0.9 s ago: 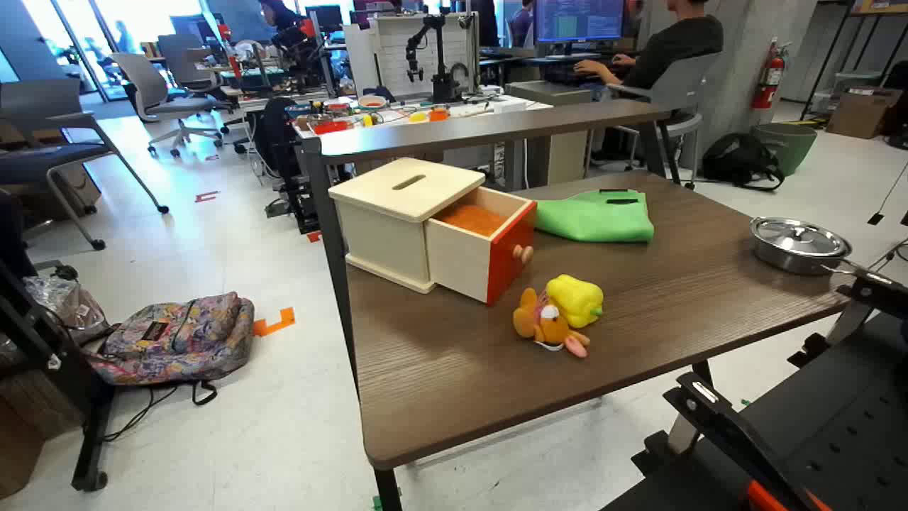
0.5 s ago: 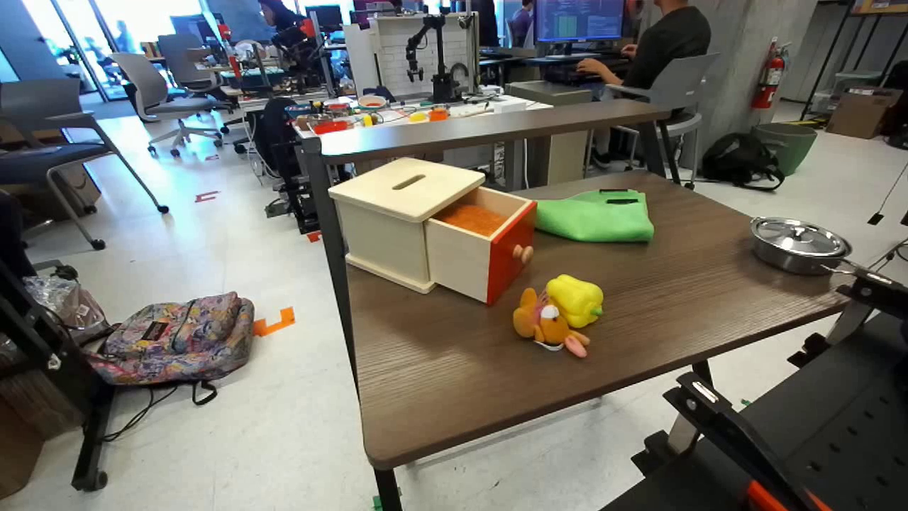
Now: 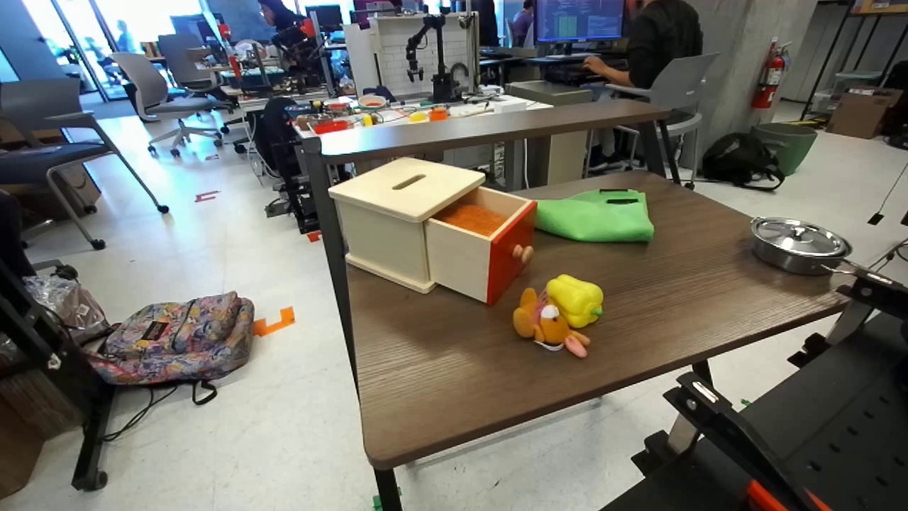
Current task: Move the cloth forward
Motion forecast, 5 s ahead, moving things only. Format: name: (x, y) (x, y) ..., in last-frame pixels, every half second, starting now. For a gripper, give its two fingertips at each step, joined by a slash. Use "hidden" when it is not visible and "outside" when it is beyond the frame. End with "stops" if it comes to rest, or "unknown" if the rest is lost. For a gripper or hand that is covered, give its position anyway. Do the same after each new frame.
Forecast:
green cloth: (596, 217) (596, 217) (596, 217) (596, 217) (596, 217) (597, 219) (604, 225) (618, 243) (632, 260) (640, 272) (648, 283)
gripper: outside (724, 73)/(661, 60) (671, 137)/(618, 132) (634, 176)/(585, 173) (632, 204)/(584, 205) (638, 220)/(590, 224) (652, 236)/(604, 243) (668, 256)/(620, 272) (692, 283)/(644, 308) (712, 304)/(663, 334) (693, 251)/(635, 274)

